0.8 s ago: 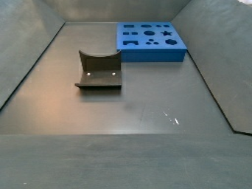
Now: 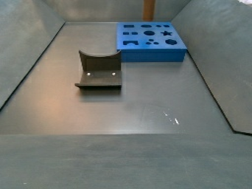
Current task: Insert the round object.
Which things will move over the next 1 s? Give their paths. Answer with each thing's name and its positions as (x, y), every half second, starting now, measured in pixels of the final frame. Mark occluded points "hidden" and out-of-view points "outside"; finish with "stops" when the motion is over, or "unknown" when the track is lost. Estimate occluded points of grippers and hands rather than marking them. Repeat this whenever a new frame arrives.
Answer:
brown cylinder peg: (149, 7) (152, 16) (152, 18)

